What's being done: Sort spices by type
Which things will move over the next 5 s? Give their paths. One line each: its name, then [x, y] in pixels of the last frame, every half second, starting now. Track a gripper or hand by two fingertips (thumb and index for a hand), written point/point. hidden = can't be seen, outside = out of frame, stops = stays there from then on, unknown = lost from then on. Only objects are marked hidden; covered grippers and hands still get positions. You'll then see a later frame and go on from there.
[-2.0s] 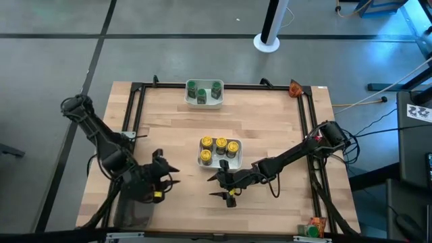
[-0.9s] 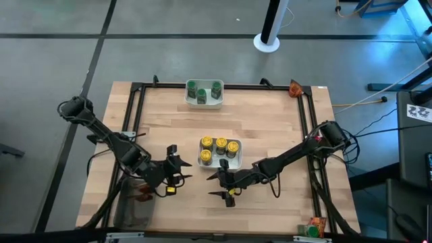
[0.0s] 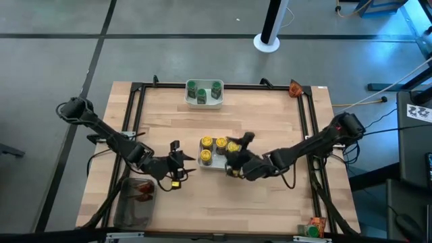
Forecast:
robot's left gripper: [195, 160]/[196, 169] [202, 148]/[203, 156] [208, 135]/[208, 143] [207, 129]/[207, 136] [206, 130]/[206, 137] [206, 130]/[206, 137] [206, 130]/[206, 137] [206, 130]/[206, 137] [206, 130]/[206, 137] [206, 130]/[206, 137] [208, 135]/[208, 143]
robot's right gripper: [221, 148]/[226, 137] [240, 118]/[246, 108] [255, 99]/[262, 89] [267, 86]/[275, 78] [280, 75]/[289, 68] [288, 79]/[297, 72] [290, 86]/[298, 81] [291, 93]/[297, 89] [290, 93]/[290, 92] [272, 95]/[272, 95] [257, 113]/[257, 113]

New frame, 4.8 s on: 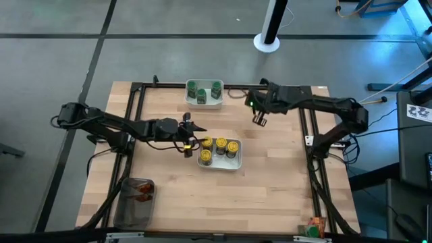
robot's left gripper: [207, 132]/[207, 139] [206, 141]/[207, 149] [202, 165]/[201, 174] [201, 170]/[200, 179] [200, 171]/[199, 179] [199, 171]/[198, 179] [199, 170]/[198, 179] [199, 170]/[198, 179] [201, 170]/[200, 179] [212, 176]/[211, 186] [223, 175]/[222, 188]
robot's right gripper: [263, 104]/[263, 104] [253, 126]/[253, 126] [241, 153]/[241, 153] [233, 181]/[233, 181] [225, 189]/[225, 189] [233, 187]/[233, 187] [230, 185]/[230, 184] [231, 188]/[231, 183] [239, 189]/[238, 176] [255, 187]/[256, 175] [260, 189]/[263, 178]

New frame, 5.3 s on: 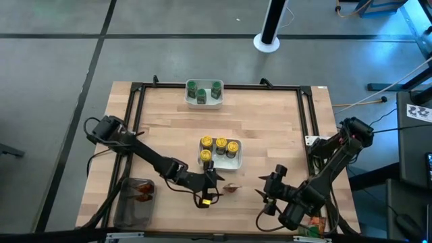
orange-red spice packet: [232, 188] [232, 188] [232, 188] [231, 188] [208, 194] [185, 200] [170, 205] [154, 209] [145, 212] stops
robot's left gripper: [225, 180]/[223, 193] [232, 178]/[231, 191] [233, 180]/[233, 187] [232, 185]/[232, 185] [217, 191]/[217, 191] [187, 197]/[187, 197] [159, 208]/[159, 208] [148, 208]/[148, 208] [145, 207]/[145, 207] stops
robot's right gripper: [255, 189]/[259, 178] [254, 187]/[258, 176] [253, 187]/[258, 175] [253, 186]/[257, 175] [251, 187]/[255, 176] [250, 186]/[255, 176] [247, 181]/[252, 170] [244, 173]/[249, 163] stops

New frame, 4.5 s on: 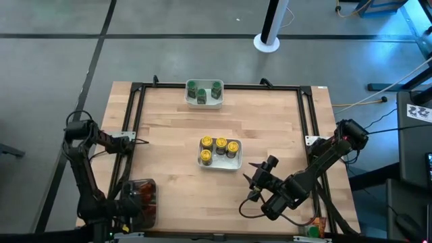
robot's left gripper: [146, 207]/[146, 207] [145, 205]/[145, 209] [144, 202]/[143, 210] [168, 194]/[167, 201] [186, 189]/[186, 196] [192, 185]/[191, 191] [194, 182]/[193, 188] [195, 180]/[194, 186] stops
robot's right gripper: [243, 174]/[249, 164] [243, 174]/[249, 164] [243, 175]/[249, 165] [243, 176]/[248, 166] [254, 195]/[257, 183] [285, 201]/[290, 190] [309, 223]/[318, 214] [311, 227]/[322, 221] [305, 234]/[312, 224] [306, 234]/[318, 222] [306, 237]/[316, 221]

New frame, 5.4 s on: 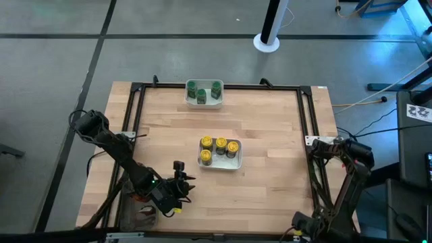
robot's left gripper: [195, 179]/[195, 185] [195, 179]/[195, 185] [196, 178]/[195, 184] [196, 178]/[195, 184] [200, 184]/[200, 190] [213, 188]/[212, 194] [222, 185]/[222, 190] [222, 188]/[222, 188] [221, 188]/[221, 188] [221, 188]/[221, 188] [206, 188]/[206, 188]
robot's right gripper: [306, 240]/[315, 224] [308, 239]/[313, 221] [308, 236]/[312, 219] [307, 232]/[310, 222] [272, 214]/[275, 204] [248, 201]/[250, 191] [237, 198]/[239, 188] [232, 196]/[234, 185] [226, 194]/[229, 184] [223, 193]/[225, 183] [225, 188]/[227, 177]

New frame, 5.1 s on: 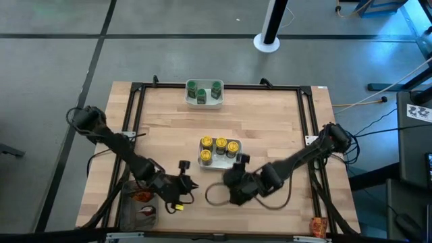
human hand: outside outside [239, 242]/[242, 238] [233, 233]/[236, 229] [230, 230]/[234, 225] [230, 229]/[235, 223] [229, 228]/[237, 221] outside outside outside outside
robot's left gripper: [200, 186]/[200, 186] [190, 177]/[190, 177] [189, 168]/[189, 168] [195, 154]/[195, 154] stops
robot's right gripper: [225, 181]/[227, 171] [224, 132]/[226, 122] [219, 99]/[222, 90] [216, 94]/[218, 86] [214, 99]/[216, 91] [215, 102]/[217, 95] [215, 102]/[218, 92] [221, 96]/[225, 85] [235, 128]/[236, 115] [249, 162]/[251, 147] [258, 175]/[261, 160]

